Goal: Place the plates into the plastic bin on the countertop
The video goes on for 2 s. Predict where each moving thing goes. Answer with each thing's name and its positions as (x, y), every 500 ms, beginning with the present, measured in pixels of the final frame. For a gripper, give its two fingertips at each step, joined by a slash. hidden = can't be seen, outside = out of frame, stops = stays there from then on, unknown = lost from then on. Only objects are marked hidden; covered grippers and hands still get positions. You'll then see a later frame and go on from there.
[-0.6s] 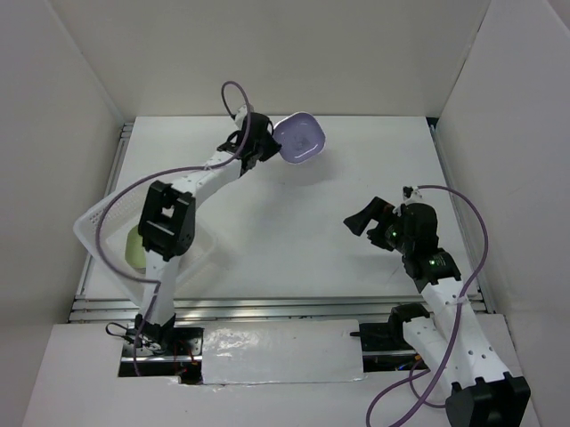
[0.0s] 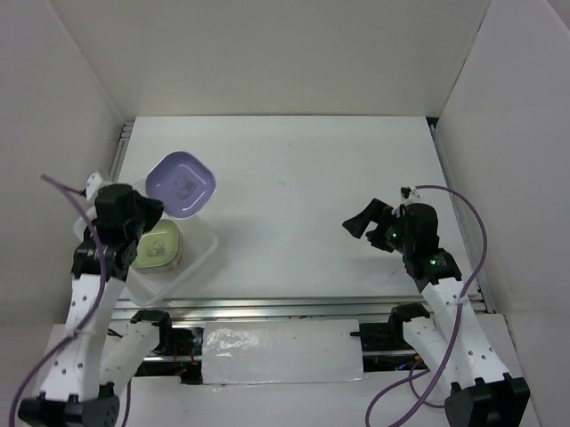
purple square plate: (181, 185) (166, 215) (146, 228) (150, 237) (152, 242)
robot's left gripper: (160, 201)/(160, 201) (147, 239)/(147, 239) (132, 250)/(132, 250) (143, 272)/(141, 255) (123, 251)/(128, 219)
robot's right gripper: (345, 223)/(367, 233) (342, 224)/(364, 234) (338, 225)/(360, 234) (333, 222)/(355, 229) (338, 220)/(364, 225)

